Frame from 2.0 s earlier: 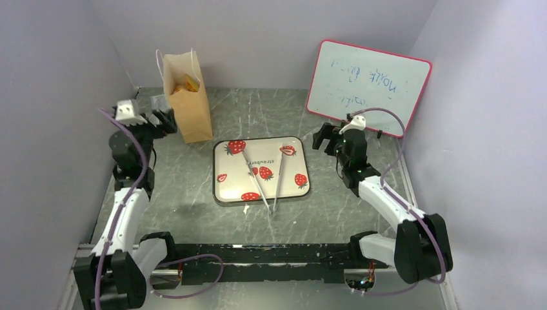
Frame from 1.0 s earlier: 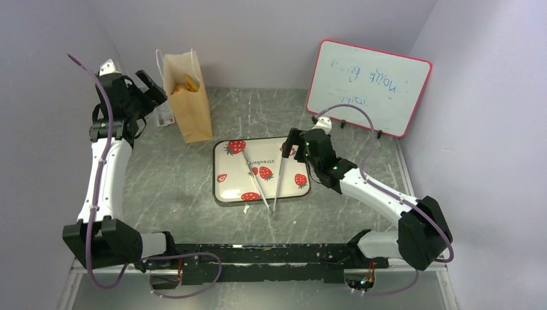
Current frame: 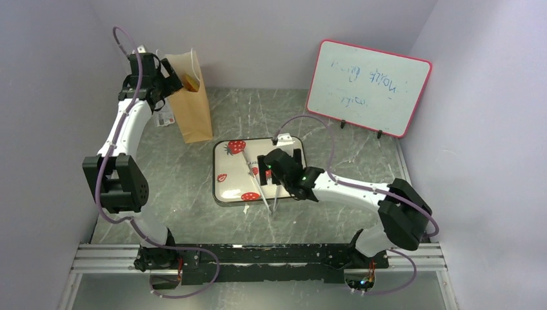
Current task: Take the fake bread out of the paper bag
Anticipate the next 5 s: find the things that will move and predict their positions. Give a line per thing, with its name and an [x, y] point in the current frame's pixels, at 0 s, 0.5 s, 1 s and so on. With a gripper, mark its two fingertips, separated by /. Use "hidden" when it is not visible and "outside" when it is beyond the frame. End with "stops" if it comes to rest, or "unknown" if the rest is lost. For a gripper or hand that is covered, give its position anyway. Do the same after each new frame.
strawberry print tray: [261, 170] [261, 170] [261, 170] [261, 170] [261, 170] [261, 170] [261, 170] [258, 160] [260, 143] stops
metal tongs: [266, 178] [266, 178] [266, 178] [266, 178] [266, 178] [266, 178] [266, 178] [263, 169] [262, 150] stops
fake bread slice: [191, 85] [190, 85] [187, 86] [187, 86] [187, 86] [186, 88] [182, 94] stops
orange fake pastry: [180, 91] hidden hidden hidden hidden hidden hidden [173, 101] [173, 101] hidden hidden
robot's left gripper: [159, 95]/[180, 84] [165, 92]/[176, 87] [170, 90]/[172, 89] [171, 89]/[174, 88] [169, 90]/[171, 89] [167, 90]/[169, 89] [161, 94]/[163, 94] [152, 107]/[158, 106] [141, 102]/[159, 96] [154, 100]/[158, 99] [154, 100]/[157, 99]
robot's right gripper: [263, 172]/[288, 168] [257, 184]/[282, 176] [256, 189]/[279, 180] [257, 190]/[280, 181] [243, 158]/[269, 151] [256, 141]/[262, 140] [251, 149]/[257, 148] [249, 135]/[254, 135] [263, 120]/[269, 120] [264, 117]/[272, 117] [271, 125]/[286, 124]

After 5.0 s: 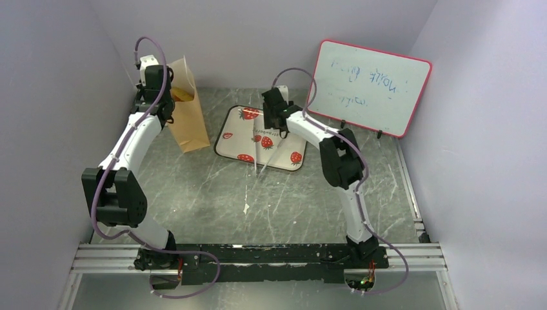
metal tongs: [263, 146] [263, 146] [263, 146] [269, 147] [275, 147] stops
robot's left gripper: [154, 100]/[156, 99] [151, 98]/[154, 97] [158, 96]/[160, 96] [160, 100]/[163, 100] [160, 101]/[166, 100] [152, 108]/[165, 104] [150, 92]/[163, 86] [159, 98]/[161, 97] [162, 93]/[165, 93] [157, 96]/[173, 95] [155, 100]/[166, 97]
robot's right gripper: [272, 124]/[287, 124] [290, 134]/[306, 135] [295, 152]/[309, 153] [301, 156]/[313, 158] [309, 145]/[322, 147] [305, 137]/[321, 139] [299, 138]/[315, 139] [287, 144]/[304, 143] [284, 150]/[301, 148] stops

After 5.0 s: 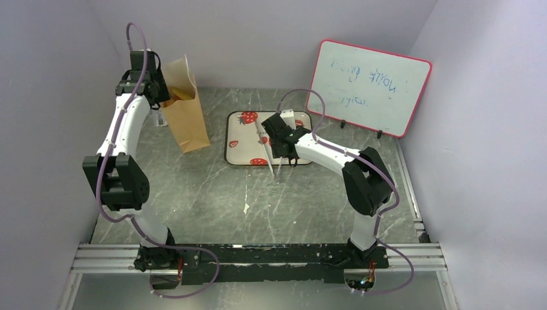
brown paper bag: [183, 104] [183, 104] [184, 105] [189, 106] [192, 108] [192, 108] [192, 109] [192, 112] [191, 113] [191, 118] [193, 121]
fake bread slice: [181, 95] [181, 95] [182, 96] [185, 98] hidden [189, 104] [189, 106] [189, 108] [190, 109] [193, 112] [194, 112]
orange fake pastry: [173, 101] [173, 101] [173, 101] hidden hidden hidden hidden hidden hidden [199, 122] [205, 126]
robot's left gripper: [156, 99]/[164, 97] [157, 96]/[160, 95] [163, 98]/[166, 98] [180, 103]/[183, 103] [185, 105]/[188, 105] [183, 110]/[185, 110] [181, 113]/[184, 112] [178, 114]/[181, 114] [168, 112]/[183, 110] [156, 102]/[178, 97] [158, 103]/[180, 98]
robot's right gripper: [282, 152]/[299, 150] [281, 153]/[298, 151] [280, 153]/[297, 150] [255, 118]/[274, 115] [221, 103]/[242, 99] [201, 100]/[223, 95] [191, 95]/[213, 91] [193, 102]/[214, 98] [204, 114]/[221, 110] [217, 123]/[233, 119] [224, 131]/[240, 127]

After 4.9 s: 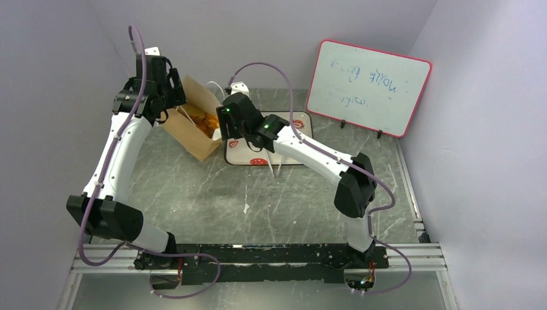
brown paper bag: [193, 120] [194, 122] [195, 124] [195, 128] [201, 127] [201, 123] [201, 120] [198, 117] [202, 117] [213, 124] [221, 125]
fake bread slice: [194, 112] [193, 112] [191, 112] [188, 111] hidden hidden [217, 111] [218, 112] [220, 115] hidden hidden
orange fake pastry: [205, 126] [202, 129] [199, 132] [193, 136] [200, 139] [200, 137] [197, 135] [197, 130] [202, 132] [213, 136] [217, 139]
robot's left gripper: [157, 102]/[180, 98] [171, 102]/[174, 101] [163, 107]/[166, 106] [167, 99]/[170, 99] [195, 97]/[198, 98] [200, 99]/[203, 99] [205, 101]/[208, 101] [209, 105]/[212, 105] [215, 111]/[218, 111] [235, 111]/[237, 111] [242, 108]/[244, 108]
robot's right gripper: [223, 130]/[240, 126] [226, 135]/[242, 131] [225, 147]/[241, 142] [230, 163]/[246, 157] [239, 166]/[256, 160] [261, 164]/[283, 158] [266, 159]/[289, 154] [265, 157]/[287, 152] [268, 154]/[286, 151] [273, 156]/[285, 154] [276, 154]/[288, 152]

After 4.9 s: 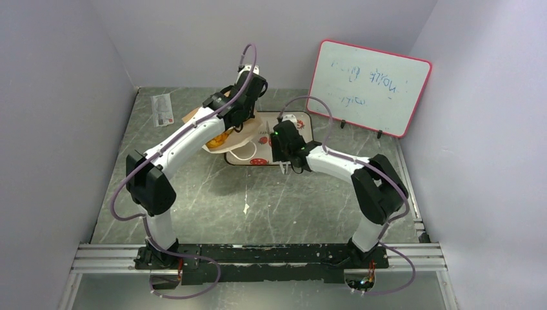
metal tongs: [279, 146] [286, 149] [293, 149] [292, 148] [281, 149] [267, 149] [253, 149] [243, 147] [238, 143] stops
robot's right gripper: [276, 154]/[288, 152] [283, 156]/[295, 155] [291, 157]/[303, 157] [289, 152]/[301, 152] [275, 154]/[286, 154] [261, 157]/[272, 158] [253, 158]/[264, 158] [241, 157]/[252, 158] [235, 151]/[247, 153] [234, 146]/[245, 149] [235, 146]/[246, 149]

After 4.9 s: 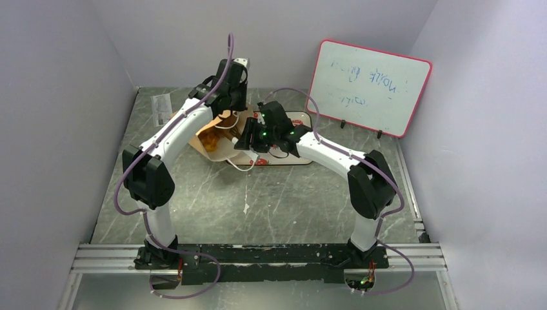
brown paper bag: [215, 128] [215, 127] [215, 128] [215, 125] [215, 119] [208, 121] [210, 140] [208, 149] [205, 147] [201, 143] [200, 142]
metal tongs: [238, 140] [238, 139] [244, 142] [261, 146] [279, 148] [287, 143] [273, 145] [262, 145] stops
fake bread slice: [226, 120] [226, 120] [227, 121] [239, 120] [260, 117] [271, 112] [256, 122] [242, 126] stops
orange fake pastry: [209, 139] [209, 137] [209, 138] [209, 133] [207, 127] [200, 130] hidden [199, 170] [199, 170] [200, 170] hidden
robot's left gripper: [243, 104]/[245, 105] [243, 104]/[245, 105] [242, 103]/[245, 104] [241, 98]/[244, 98] [233, 93]/[236, 93] [229, 97]/[231, 98] [221, 100]/[224, 100] [222, 100]/[224, 100] [212, 130]/[224, 131] [214, 151]/[229, 154] [201, 167]/[218, 169]
robot's right gripper: [236, 147]/[246, 149] [238, 145]/[244, 146] [244, 148]/[248, 149] [261, 152]/[265, 153] [280, 154]/[284, 155] [287, 149]/[291, 150] [270, 150]/[274, 151] [260, 150]/[263, 151] [260, 150]/[263, 151] [260, 144]/[267, 149] [263, 146]/[271, 150]

